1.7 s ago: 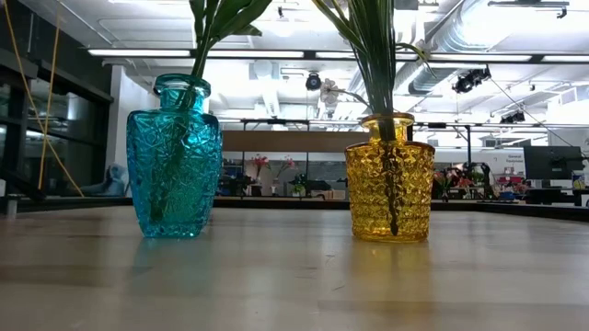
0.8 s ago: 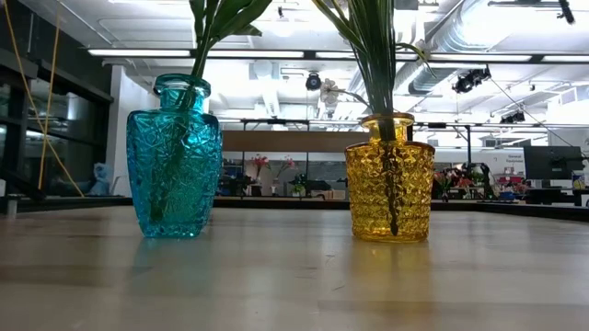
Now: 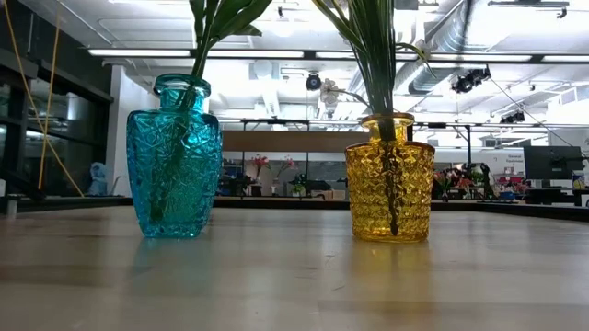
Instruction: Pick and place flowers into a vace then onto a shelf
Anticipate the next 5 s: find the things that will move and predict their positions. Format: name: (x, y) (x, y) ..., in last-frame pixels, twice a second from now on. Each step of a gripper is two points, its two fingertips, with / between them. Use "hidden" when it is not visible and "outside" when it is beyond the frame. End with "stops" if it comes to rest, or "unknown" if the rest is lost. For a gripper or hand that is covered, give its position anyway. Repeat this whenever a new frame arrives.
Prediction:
yellow glass vase: (390, 180) (390, 180) (390, 180) (400, 180) (413, 180) (418, 180) (419, 180) (422, 180) (408, 180) (392, 179) (383, 179)
flower bunch with thin dark stems: (465, 23) (438, 36) (417, 48) (422, 58) (427, 68) (429, 75) (429, 82) (432, 83) (420, 83) (407, 83) (399, 83)
robot's right gripper: outside outside outside outside outside outside (435, 3)/(429, 21) (464, 11)/(451, 32) (493, 14)/(474, 38) (526, 20)/(502, 46) (572, 13)/(538, 45)

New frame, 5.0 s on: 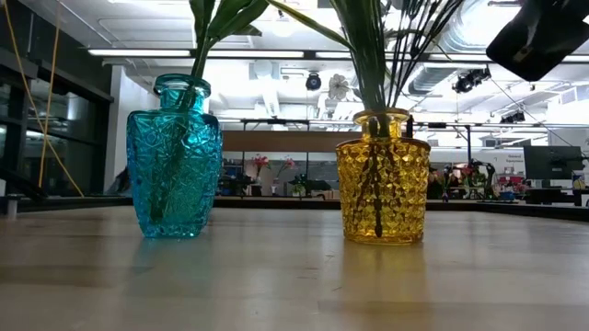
robot's left gripper: outside outside outside outside outside outside outside outside (150, 31)/(163, 16) outside outside
robot's right gripper: (572, 13)/(538, 45) outside/(563, 21) outside outside outside outside outside outside outside outside outside

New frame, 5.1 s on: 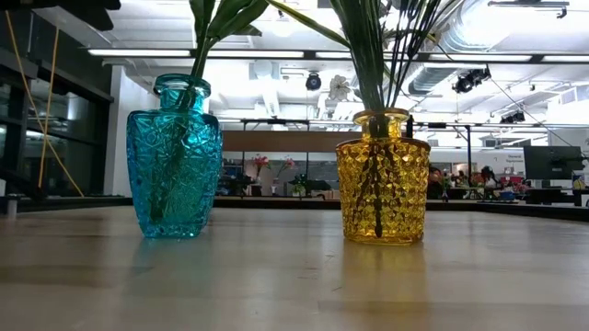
robot's left gripper: outside (127, 6)/outside (145, 17)/outside (140, 32)/(147, 8) (169, 32)/(175, 14) (169, 31)/(174, 12) (161, 40)/(164, 26) (162, 62)/(165, 52) (172, 52)/(179, 42) (171, 53)/(177, 45) (171, 73)/(178, 64)

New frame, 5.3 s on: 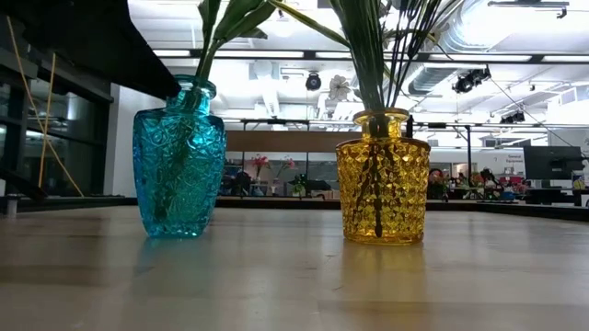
blue glass vase: (179, 159) (181, 159) (184, 159) (192, 159) (202, 160) (211, 161) (211, 161) (214, 161) (223, 163) (228, 165) (228, 165)
robot's left gripper: (178, 64)/(187, 55) (181, 64)/(189, 57) (182, 73)/(191, 65) (189, 71)/(201, 61) (193, 83)/(206, 75) (199, 86)/(214, 77) (201, 80)/(216, 73) (204, 73)/(220, 65) (216, 86)/(235, 81) stops

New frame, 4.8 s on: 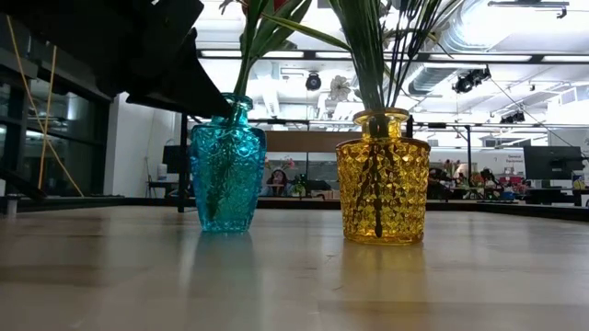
robot's left gripper: (217, 86)/(236, 80) (217, 86)/(236, 80) (219, 85)/(239, 77) (224, 83)/(233, 79) (225, 87)/(227, 86) (218, 99)/(223, 97) (207, 100)/(212, 98) (207, 95)/(212, 93) (207, 66)/(211, 64) (203, 60)/(206, 57) (198, 65)/(202, 61)

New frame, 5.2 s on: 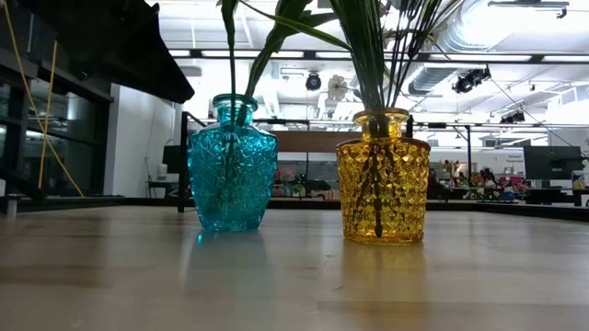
blue glass vase: (232, 165) (232, 165) (232, 165) (232, 165) (232, 165) (232, 165) (231, 165) (229, 165) (228, 164) (227, 160) (207, 135)
robot's left gripper: (192, 70)/(199, 64) (198, 61)/(221, 39) (203, 76)/(226, 58) (210, 84)/(234, 68) (214, 94)/(238, 77) (214, 93)/(238, 76) (218, 102)/(243, 85) (220, 103)/(243, 87) (232, 94)/(239, 89) (231, 93)/(238, 88) (214, 65)/(219, 60)

